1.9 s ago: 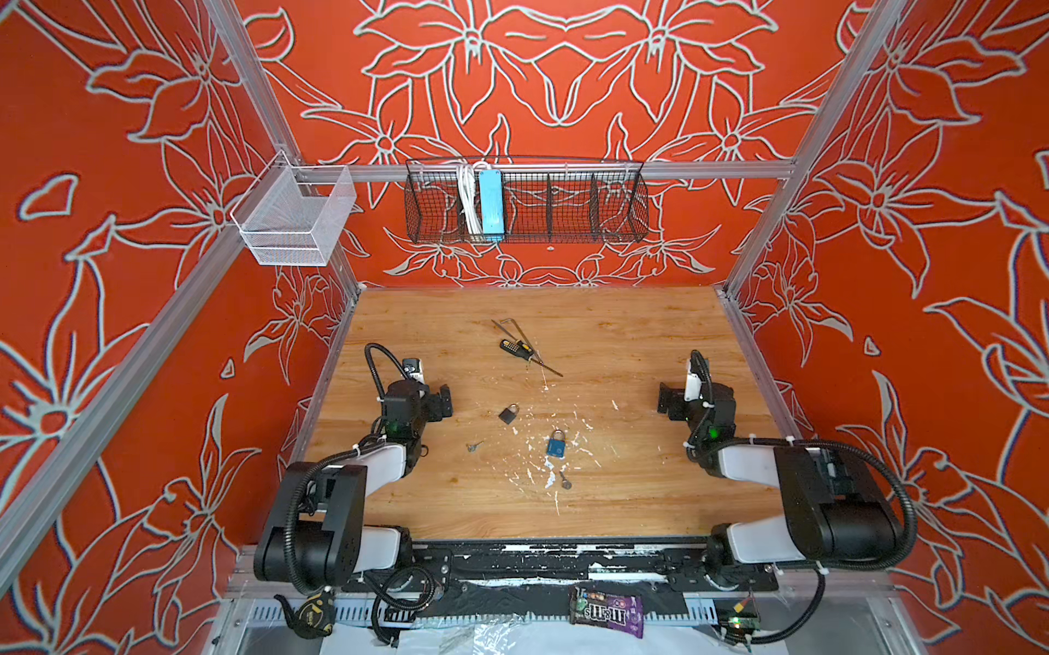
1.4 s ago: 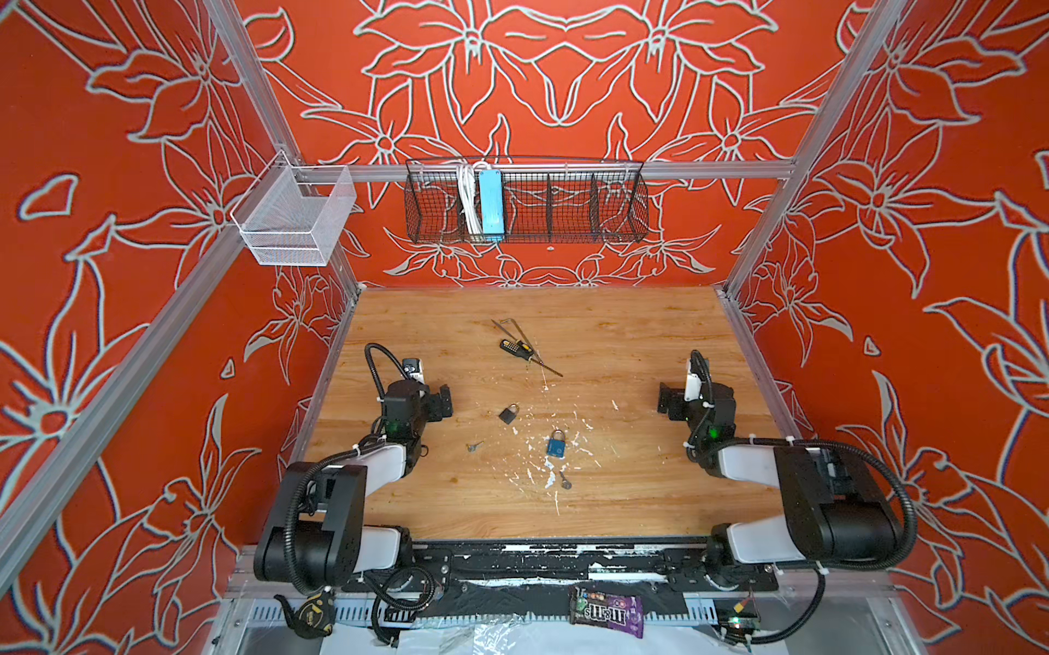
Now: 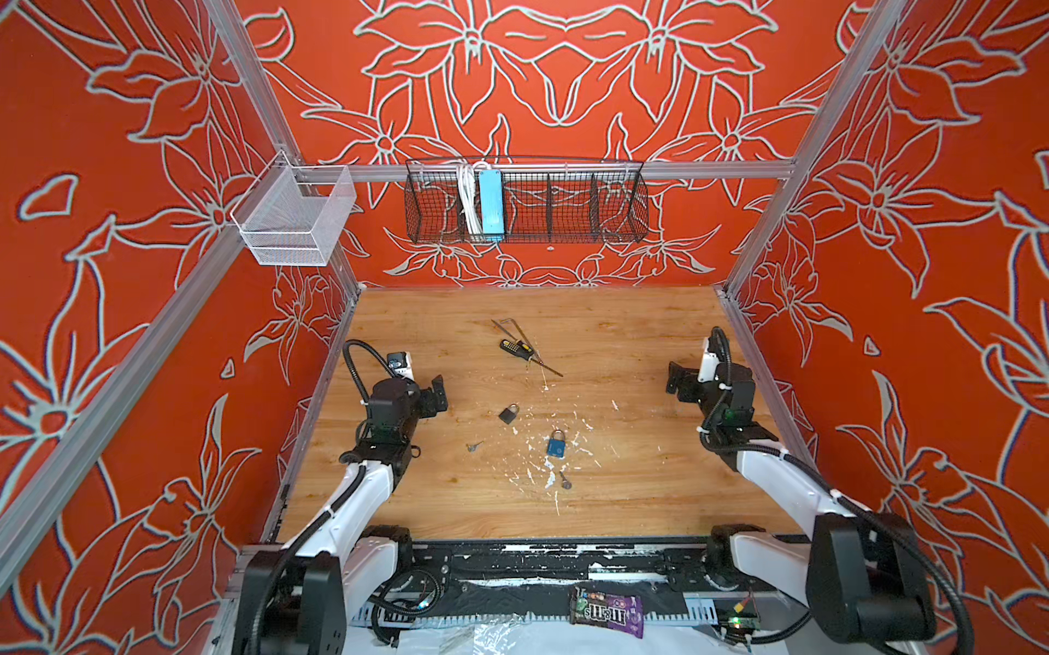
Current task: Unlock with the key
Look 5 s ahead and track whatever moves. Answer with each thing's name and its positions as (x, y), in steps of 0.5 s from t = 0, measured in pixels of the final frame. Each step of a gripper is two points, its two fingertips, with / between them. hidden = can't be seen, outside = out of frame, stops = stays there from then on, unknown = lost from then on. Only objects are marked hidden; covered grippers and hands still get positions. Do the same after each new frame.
robot's left gripper: (400, 382)/(440, 378) (399, 394)/(433, 376) (427, 409)/(457, 390) (464, 433)/(496, 421) (479, 448)/(512, 437) stops
robot's right gripper: (671, 364)/(711, 367) (663, 370)/(696, 384) (637, 401)/(668, 412) (592, 449)/(619, 449) (568, 486)/(592, 480) (556, 493)/(577, 486) (552, 488)/(572, 482) (555, 484)/(575, 478) (566, 486)/(588, 479) (575, 484)/(596, 477) (569, 482)/(583, 479)

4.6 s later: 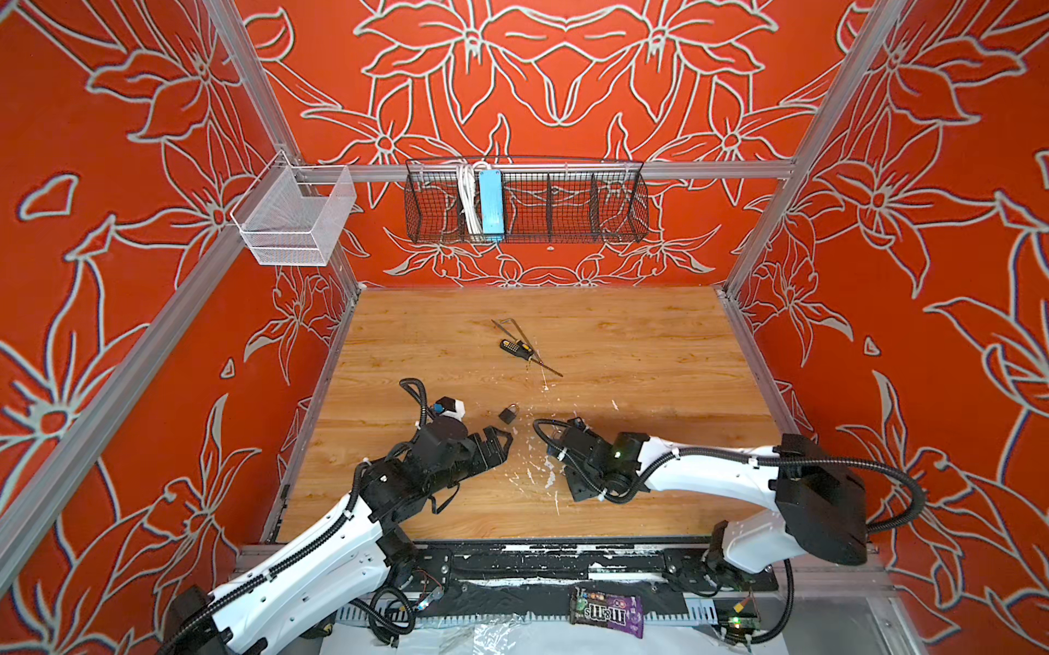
small silver key: hidden hidden hidden hidden hidden (566, 462) (565, 451) (564, 448) (564, 446) (566, 438) (575, 422)
robot's left gripper: (478, 453)/(511, 438) (479, 455)/(512, 440) (482, 457)/(516, 443) (485, 456)/(519, 442) (498, 449)/(530, 434) (517, 445)/(545, 435) (544, 435)/(560, 430) (556, 432)/(564, 430) (562, 432)/(563, 431) (562, 428)/(562, 428) (559, 401)/(559, 401)
robot's right gripper: (572, 484)/(591, 478) (569, 481)/(581, 478) (574, 482)/(580, 480) (579, 483)/(580, 483) (574, 481)/(574, 481) (569, 457)/(569, 457) (568, 451)/(568, 451) (568, 448)/(569, 448) (568, 445)/(568, 445) (566, 440)/(574, 441) (579, 422)/(597, 420)

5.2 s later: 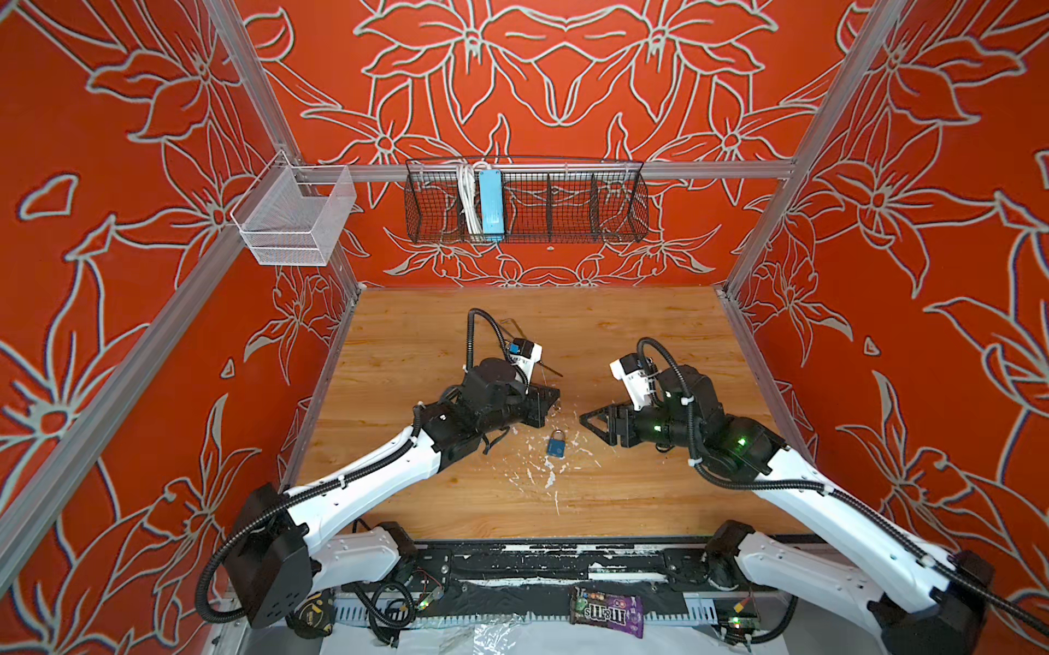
small silver key: (579, 416) (572, 403) (572, 399) (572, 398) (572, 397) (575, 395) (583, 395) (601, 404) (605, 431) stops
robot's left gripper: (559, 394)/(559, 394) (569, 385)/(569, 385) (576, 388)/(576, 388) (579, 385)/(579, 385) (579, 386)/(580, 386) (580, 383)/(581, 383) (569, 378)/(588, 386) (552, 416)/(588, 420) (535, 447)/(574, 451) (543, 447)/(578, 449) (545, 447)/(576, 449)
robot's right gripper: (581, 419)/(597, 415) (574, 406)/(580, 401) (574, 402)/(577, 398) (574, 403)/(576, 401) (574, 400)/(574, 399) (573, 400)/(573, 400) (582, 398)/(582, 398) (603, 414)/(604, 414) (607, 436)/(607, 436) stops

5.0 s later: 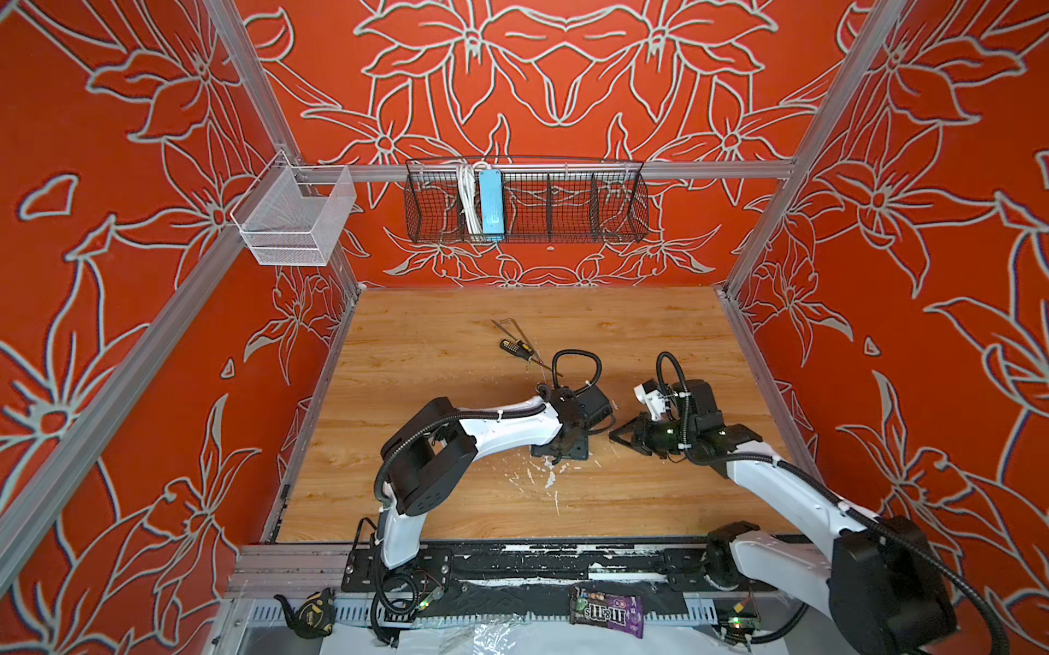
small silver key: (610, 432) (609, 432) (608, 432) (608, 431) (607, 431) (605, 435) (593, 442) (582, 444) (573, 440) stops
robot's left gripper: (545, 447)/(576, 449) (545, 448)/(571, 449) (549, 450)/(570, 450) (548, 450)/(566, 449) (550, 449)/(565, 449) (550, 446)/(564, 444) (550, 427)/(564, 421) (554, 421)/(567, 414) stops
robot's right gripper: (611, 436)/(611, 436) (611, 436)/(611, 436) (610, 435)/(611, 435) (610, 434)/(610, 434) (609, 434)/(610, 435) (610, 438)/(610, 438) (600, 445)/(601, 445) (586, 450)/(586, 450) (573, 449)/(573, 449) stops

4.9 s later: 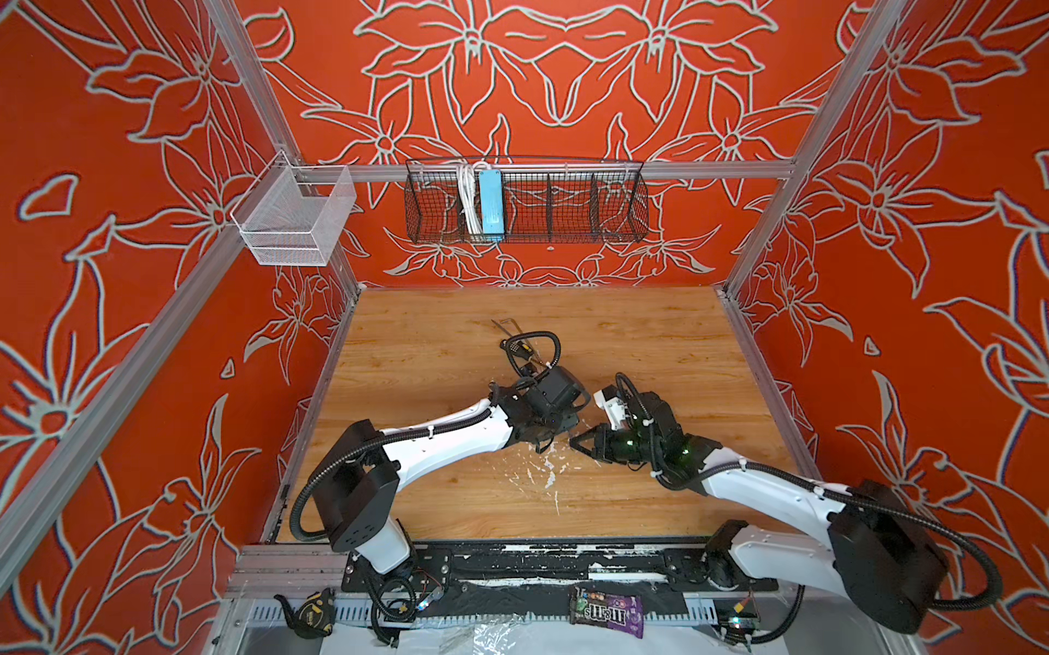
robot's right gripper: (571, 444)/(571, 444) (569, 440)/(569, 441) (569, 440)/(569, 440) (571, 437)/(571, 438) (569, 435)/(569, 436) (573, 432)/(574, 432) (573, 431)/(573, 431) (576, 426)/(577, 426) stops

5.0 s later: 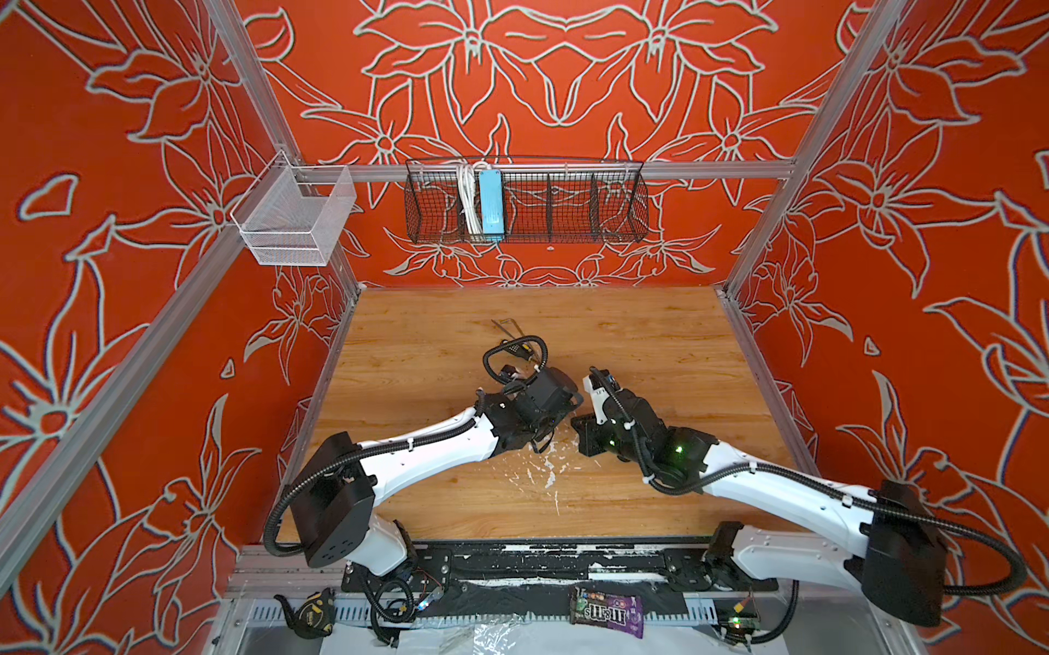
robot's left gripper: (556, 411)/(566, 400) (558, 409)/(568, 398) (557, 407)/(567, 396) (559, 406)/(569, 396) (560, 404)/(569, 393) (580, 428)/(581, 427) (524, 413)/(530, 408) (481, 408)/(497, 394) (472, 385)/(496, 361) (457, 378)/(485, 358) (458, 391)/(488, 372)
robot's right gripper: (573, 419)/(574, 419) (574, 417)/(574, 417) (572, 415)/(572, 415) (574, 414)/(575, 414) (574, 411)/(575, 411) (571, 369)/(571, 369) (582, 396)/(582, 396) (571, 419)/(571, 419) stops

